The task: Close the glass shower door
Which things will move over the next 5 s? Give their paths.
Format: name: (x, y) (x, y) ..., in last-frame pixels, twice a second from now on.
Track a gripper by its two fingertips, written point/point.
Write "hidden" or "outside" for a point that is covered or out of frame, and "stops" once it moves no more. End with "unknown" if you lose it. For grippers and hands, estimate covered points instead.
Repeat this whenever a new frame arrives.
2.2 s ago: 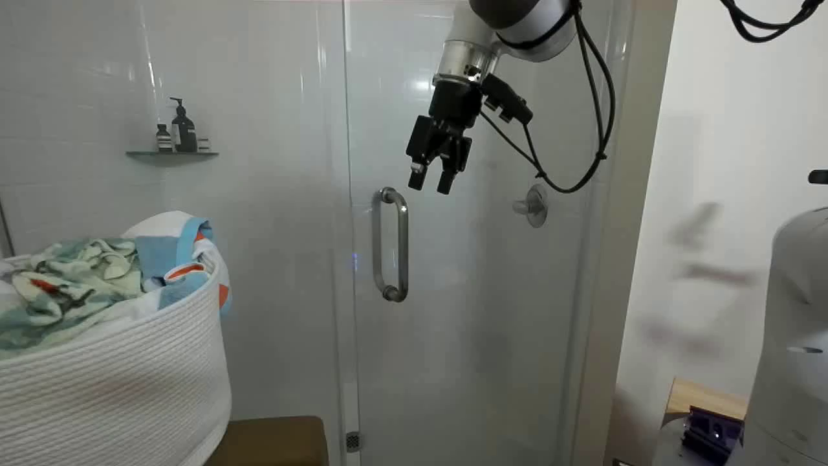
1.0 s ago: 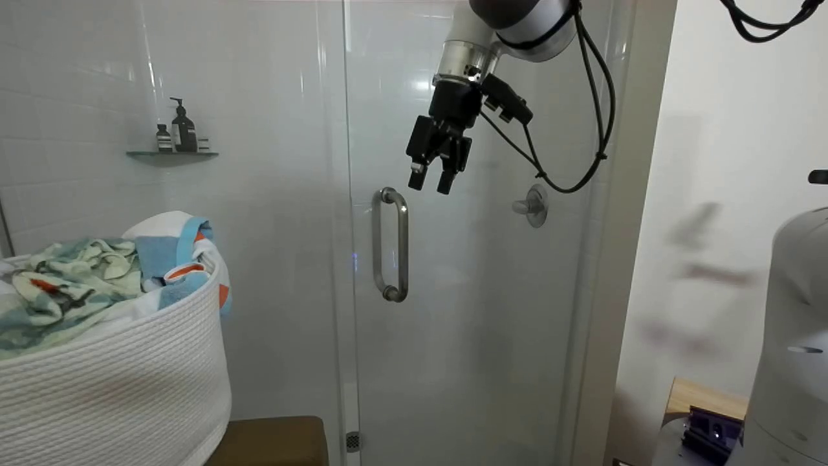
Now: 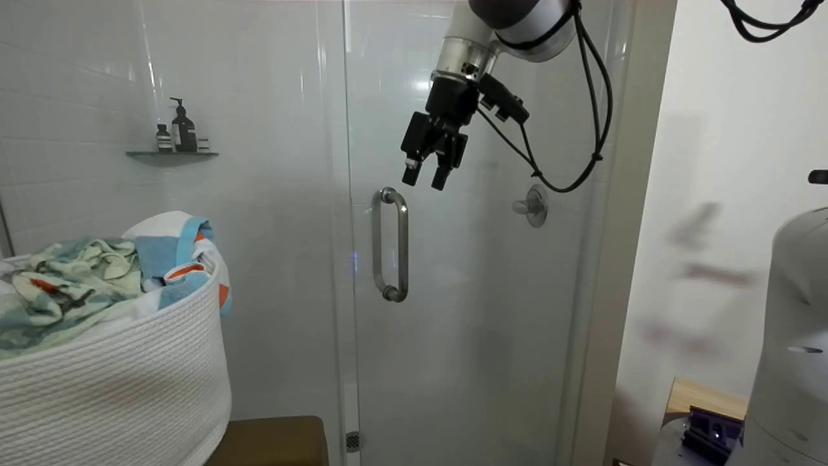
gripper: (436, 189)/(410, 185) (423, 181)/(395, 176) (412, 176)/(385, 173) (402, 170)/(374, 167) (393, 165)/(366, 163) (388, 163)/(361, 160) (383, 160)/(357, 157) stops

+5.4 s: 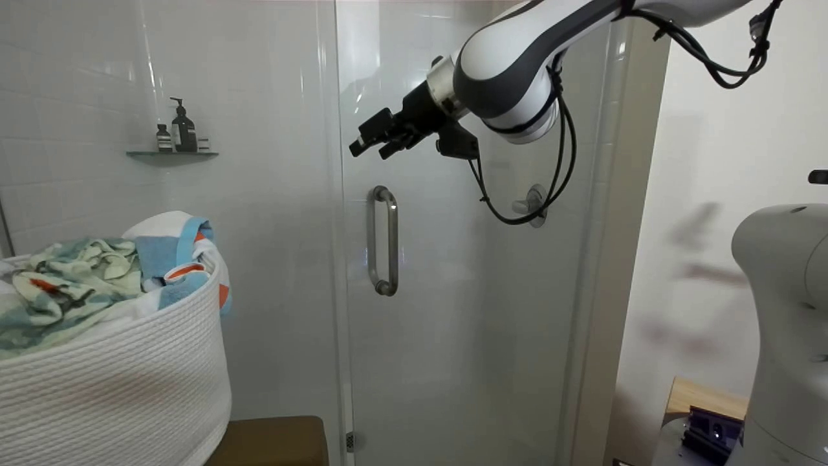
gripper: (380, 156)/(353, 152) (384, 155)/(356, 153) (388, 154)/(361, 154) (393, 152)/(366, 153) (397, 149)/(370, 152) (400, 146)/(373, 150) (402, 145)/(375, 150) (404, 143)/(377, 150) stops

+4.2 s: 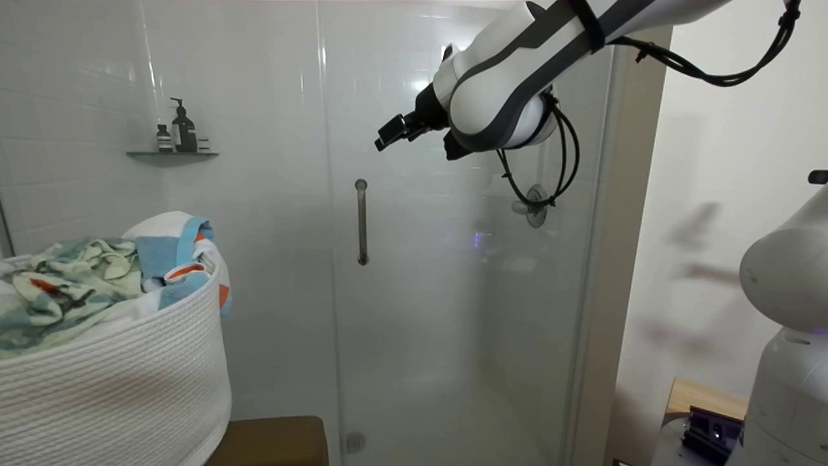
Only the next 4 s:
gripper: (406, 138)/(378, 146) (406, 137)/(377, 145) (405, 143)/(375, 151) (408, 158)/(379, 167) (413, 173)/(383, 182) (418, 181)/(390, 187) (424, 189)/(396, 194) (432, 194)/(407, 199) (441, 195)/(418, 199)

